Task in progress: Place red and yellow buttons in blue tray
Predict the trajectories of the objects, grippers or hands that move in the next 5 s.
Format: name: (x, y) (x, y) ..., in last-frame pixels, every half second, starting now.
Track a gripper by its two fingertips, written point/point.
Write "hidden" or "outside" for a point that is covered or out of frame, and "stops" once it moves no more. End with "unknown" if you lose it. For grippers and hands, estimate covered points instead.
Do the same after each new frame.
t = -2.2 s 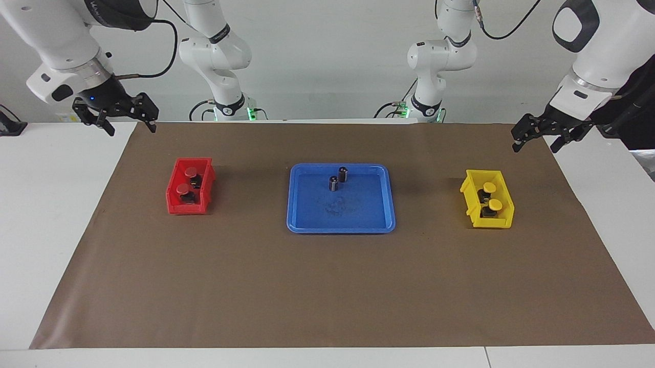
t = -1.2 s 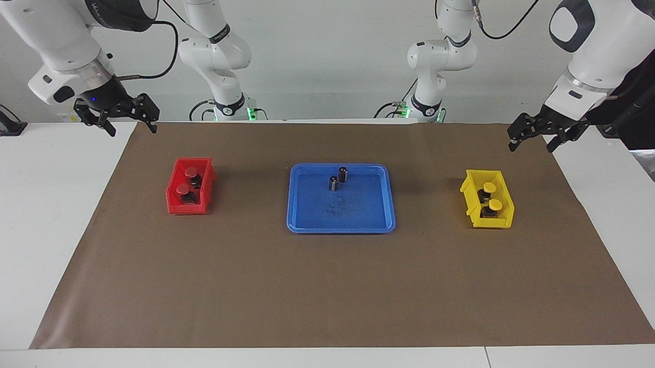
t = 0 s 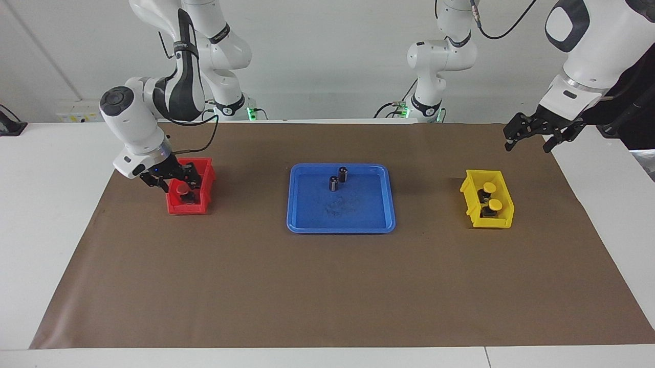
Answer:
red push button: (186, 194) (186, 194) (186, 194) (186, 194) (186, 194) (186, 193) (185, 189) (210, 185) (288, 196) (329, 205) (333, 205)
yellow push button: (491, 209) (491, 209) (491, 209) (491, 209) (491, 209) (491, 209) (491, 209) (493, 208) (474, 204) (436, 198) (405, 198)
robot's left gripper: (510, 148)/(546, 149) (499, 163)/(533, 165) (488, 179)/(520, 180) (492, 195)/(521, 194) (493, 203)/(515, 203) (485, 207)/(504, 206) (485, 207)/(504, 207) (490, 208)/(503, 208) (497, 199)/(511, 198) (433, 195)/(446, 194) (402, 196)/(415, 195)
robot's right gripper: (168, 191)/(192, 188) (175, 190)/(196, 187) (174, 189)/(196, 187) (175, 189)/(197, 186) (173, 191)/(194, 187) (177, 191)/(192, 188) (175, 186)/(188, 184) (198, 181)/(212, 179) (305, 193)/(318, 193) (324, 202)/(337, 202) (321, 204)/(340, 205)

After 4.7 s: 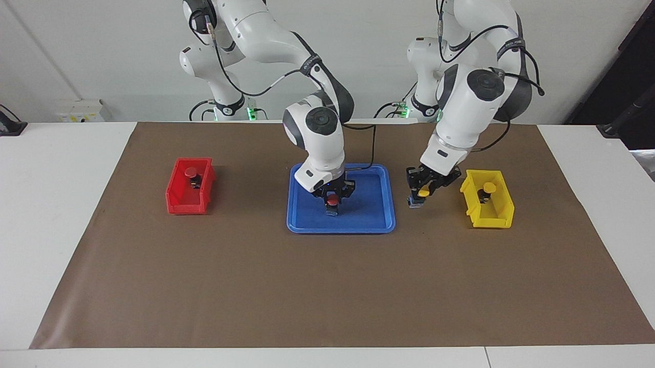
red push button: (193, 178) (193, 178) (193, 178) (193, 178) (193, 178) (193, 178) (193, 178) (193, 178) (209, 178) (236, 179) (289, 194)
yellow push button: (420, 197) (397, 198) (371, 199) (358, 203) stops
robot's left gripper: (416, 195)/(430, 194) (394, 196)/(407, 196) (362, 197)/(375, 197) (351, 201)/(364, 201) (353, 207)/(366, 206) (352, 205)/(371, 204) (385, 191)/(413, 190) (459, 180)/(491, 181) (494, 157)/(529, 160) (495, 147)/(530, 151) (482, 179)/(512, 181)
robot's right gripper: (327, 202)/(339, 202) (309, 203)/(331, 204) (195, 178)/(218, 177) (170, 166)/(190, 165) (175, 173)/(193, 172) (181, 175)/(198, 174) (183, 174)/(199, 174) (185, 175)/(197, 173) (178, 169)/(191, 168) (209, 169)/(224, 168) (288, 191)/(301, 191)

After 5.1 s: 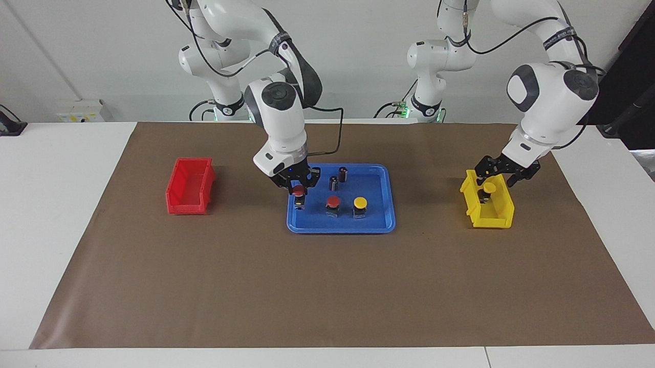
yellow push button: (486, 192) (486, 192) (486, 192) (486, 192) (486, 192) (490, 191) (445, 182) (391, 189) (382, 199) stops
robot's left gripper: (480, 184)/(508, 185) (479, 189)/(499, 189) (482, 189)/(500, 188) (483, 189)/(500, 188) (483, 189)/(499, 189) (490, 190)/(501, 190) (454, 176)/(467, 175) (382, 185)/(395, 184) (377, 197)/(389, 196) (377, 199)/(389, 198) (373, 202)/(388, 200)
robot's right gripper: (293, 193)/(306, 193) (298, 196)/(311, 196) (299, 197)/(311, 197) (292, 199)/(314, 199) (227, 179)/(261, 184) (156, 146)/(193, 150) (113, 125)/(152, 127) (117, 133)/(154, 135) stops

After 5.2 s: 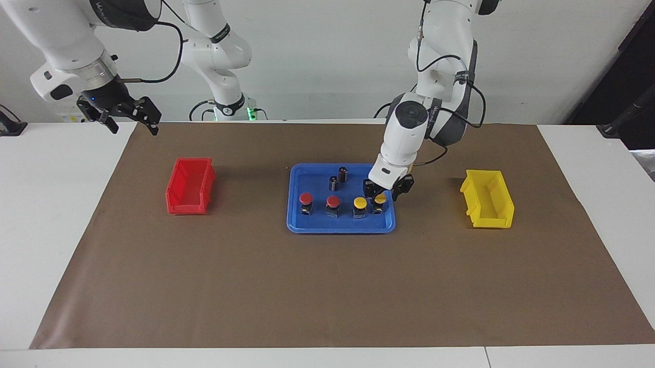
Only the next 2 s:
robot's left gripper: (372, 202)/(393, 200) (400, 195)/(429, 192) (458, 181)/(490, 179) (487, 168)/(521, 167) (508, 154)/(542, 153)

